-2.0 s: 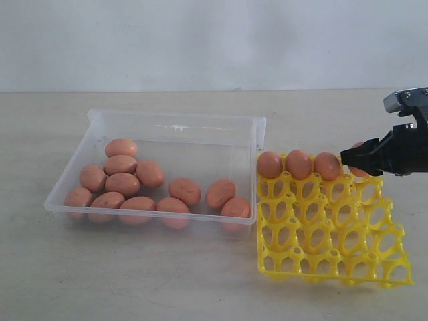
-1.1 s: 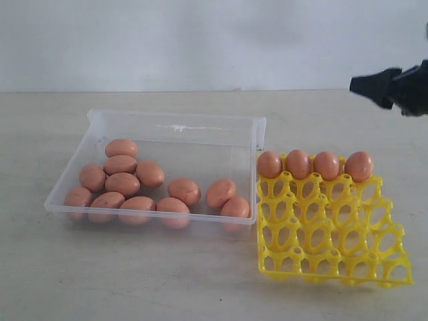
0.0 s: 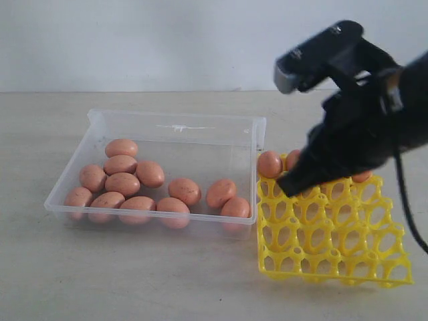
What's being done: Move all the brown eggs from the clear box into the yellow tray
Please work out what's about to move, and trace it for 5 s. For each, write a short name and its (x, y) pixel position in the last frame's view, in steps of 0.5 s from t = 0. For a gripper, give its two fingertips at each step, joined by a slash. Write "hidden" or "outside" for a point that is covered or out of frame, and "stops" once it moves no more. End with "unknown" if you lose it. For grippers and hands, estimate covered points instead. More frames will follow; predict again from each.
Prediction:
brown egg: (184, 191) (184, 191) (185, 191) (172, 149) (159, 107) (248, 85) (277, 119) (286, 165) (274, 173) (274, 176) (271, 170)
robot's right gripper: (316, 160)/(316, 160) (159, 177)/(186, 161) (170, 189)/(195, 170) (178, 198)/(198, 183) (141, 100)/(173, 92) (246, 65)/(266, 69) (253, 113)/(267, 113) (270, 171)/(286, 157) (259, 178)/(274, 165) (259, 179)/(275, 166) (258, 171)/(276, 158)

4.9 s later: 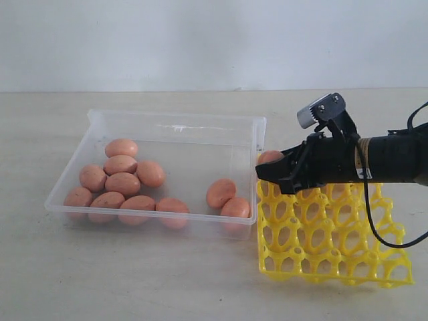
brown egg: (271, 168) (270, 184) stops
brown egg: (173, 213) (173, 213) (173, 213) (173, 213) (173, 213) (174, 213) (185, 207) (189, 197) (165, 118) (265, 107) (274, 151)
brown egg: (150, 174) (150, 174) (150, 174) (150, 174) (150, 174) hidden (149, 174) (150, 174) (170, 178) (170, 203) (176, 210)
robot's right gripper: (258, 171)/(275, 159) (257, 170)/(276, 157) (233, 77)/(233, 77) (193, 132)/(193, 132) (134, 186)/(161, 166) (148, 212)/(175, 190) (165, 219)/(190, 202) (172, 211)/(195, 198) (139, 106)/(169, 96) (251, 103)/(278, 88) (280, 115)/(290, 112)

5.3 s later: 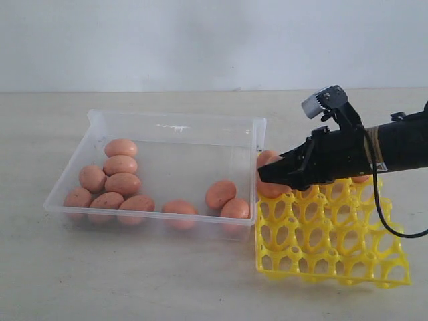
brown egg: (270, 183) (268, 179) (269, 177) (270, 174) stops
brown egg: (278, 175) (286, 168) (292, 170) (300, 175) (302, 179) stops
robot's right gripper: (261, 173)/(276, 162) (268, 167)/(285, 156) (275, 169)/(292, 157) (278, 171)/(300, 158) (270, 100)/(286, 97) (221, 25)/(221, 25) (203, 74)/(203, 74) (143, 160)/(147, 156) (143, 193)/(164, 168) (146, 200)/(153, 170) (142, 209)/(144, 179)

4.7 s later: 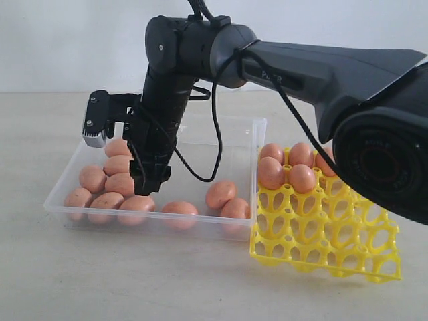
brown egg: (136, 210) (132, 207) (137, 204) (140, 196) (126, 164) (82, 124) hidden (339, 72) hidden hidden hidden
brown egg: (122, 185) (122, 182) (124, 182) (126, 182) (130, 189) (134, 211) stops
brown egg: (120, 166) (120, 162) (120, 162) (119, 163) (121, 168) (122, 175) stops
robot's right gripper: (141, 194)/(143, 163) (141, 219)/(143, 190) (128, 221)/(132, 193) (130, 217)/(143, 197) (111, 168)/(136, 154) (56, 122)/(92, 116) (150, 69)/(188, 61) (301, 69)/(334, 62) outside outside outside

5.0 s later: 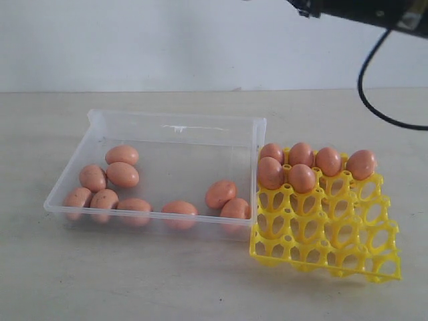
brown egg: hidden (337, 159) (343, 158) (337, 171) (335, 172) (332, 178) stops
robot's right gripper: outside (317, 152)/(339, 148) (330, 153)/(354, 148) (323, 168)/(346, 162) (322, 168)/(345, 163) (321, 167)/(346, 162) (320, 163)/(345, 159) (311, 95)/(311, 95) (243, 37)/(243, 37) (130, 141)/(134, 136) (145, 182)/(168, 158)

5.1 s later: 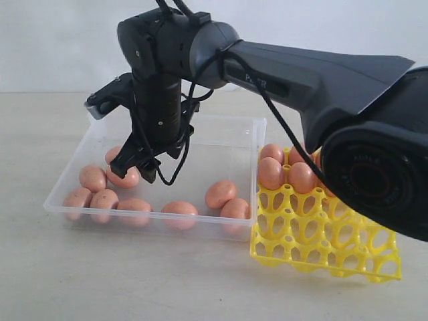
brown egg: (134, 212) (134, 212) (134, 212) (134, 212) (134, 212) (134, 212) (135, 212) (140, 201) (160, 163) (179, 126) (249, 25)
robot's right gripper: (149, 178)/(173, 155) (150, 167)/(176, 152) (167, 200)/(194, 186) (161, 194)/(188, 181) (136, 196)/(157, 175) (128, 201)/(149, 179) (127, 207)/(146, 185) (132, 214)/(149, 190) (137, 213)/(157, 195) (131, 143)/(162, 131) (222, 16)/(255, 21)

